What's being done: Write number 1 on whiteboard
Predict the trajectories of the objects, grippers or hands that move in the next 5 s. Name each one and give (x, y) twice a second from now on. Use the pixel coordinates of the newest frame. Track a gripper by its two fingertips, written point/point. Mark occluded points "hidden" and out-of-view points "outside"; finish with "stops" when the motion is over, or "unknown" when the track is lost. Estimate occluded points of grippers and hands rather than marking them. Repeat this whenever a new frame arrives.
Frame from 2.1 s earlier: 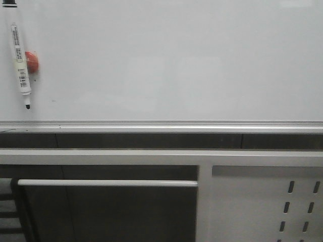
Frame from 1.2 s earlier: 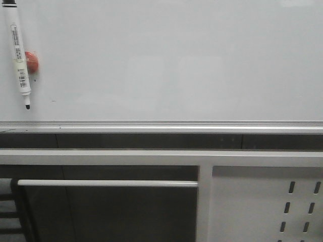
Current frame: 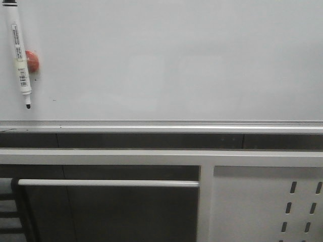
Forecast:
white marker with red magnet: (20, 52) (20, 52) (20, 52) (20, 52) (20, 52) (20, 52) (21, 51) (24, 50) (41, 48) (60, 46) (85, 56)
robot's left gripper: outside outside outside (8, 75)/(29, 72) (15, 83)/(35, 81) (33, 90)/(53, 89) (28, 94)/(47, 91) (39, 90)/(45, 89) (47, 71)/(52, 72) (62, 103)/(64, 108) (84, 145)/(84, 152)

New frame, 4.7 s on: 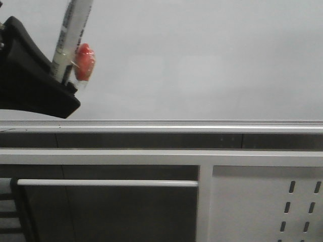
white marker with red magnet: (68, 45) (97, 63) (105, 78) (103, 84) (102, 85) (103, 100) (107, 93) (107, 93) (108, 99) (127, 71) (146, 44)
robot's left gripper: (80, 93)/(82, 99) (90, 134)/(90, 141) (94, 126)/(94, 132) (92, 126)/(92, 133) (93, 125)/(93, 132) (83, 145)/(82, 153) (94, 135)/(94, 143) (94, 134)/(94, 142) (95, 133)/(94, 141) (99, 107)/(99, 129) outside
robot's right gripper: outside outside outside (167, 14)/(196, 31) (148, 33)/(178, 60) (159, 36)/(185, 67) (142, 46)/(167, 79) (143, 47)/(168, 79) (157, 61)/(166, 72) (158, 63)/(166, 72) (188, 19)/(197, 24)

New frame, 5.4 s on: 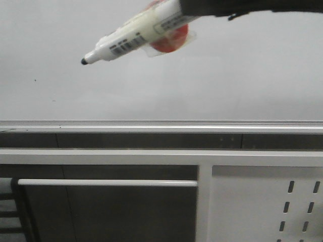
white marker with red magnet: (161, 22) hidden (174, 2) (173, 3) (161, 2) (172, 3) (185, 3) (185, 7) (185, 16) (189, 16) (193, 19)
robot's right gripper: outside outside outside outside outside outside outside outside outside (224, 14)/(233, 6) (230, 12)/(239, 5)

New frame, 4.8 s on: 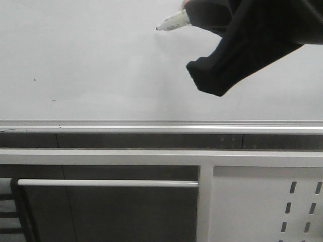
white marker with red magnet: (195, 14) (190, 25) (194, 24) (198, 30) (196, 31) (197, 44) (189, 95) (174, 75) (115, 20) (63, 5) (21, 23)
robot's right gripper: (232, 10)/(241, 2) (227, 20)/(235, 13) (230, 19)/(239, 12) (234, 25)/(243, 18) (233, 25)/(241, 18) (231, 38)/(239, 32) (214, 92)/(221, 85) (213, 59)/(221, 52) outside outside outside

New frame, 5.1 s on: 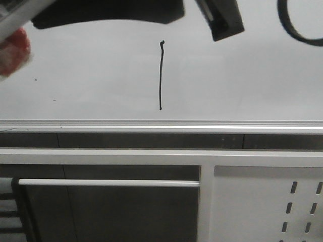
white marker with red magnet: (13, 28) (2, 14) (3, 11) (2, 6) hidden hidden (5, 33) (6, 31) (7, 30) stops
robot's right gripper: outside outside outside outside outside outside outside outside outside/(80, 0) stops

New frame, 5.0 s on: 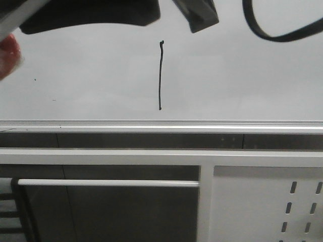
white marker with red magnet: (9, 30) (9, 30) (8, 27) hidden hidden (21, 19) (93, 14) (109, 19) (97, 25) (96, 33) (96, 43)
robot's left gripper: outside outside outside outside outside (20, 15)/(24, 13) (92, 42)/(98, 41) (110, 45)/(116, 44) (108, 60)/(113, 59) (100, 64)/(105, 63) (102, 77)/(107, 77)
robot's right gripper: outside/(82, 1) outside/(81, 1) outside/(84, 2) outside/(78, 3) outside outside stops

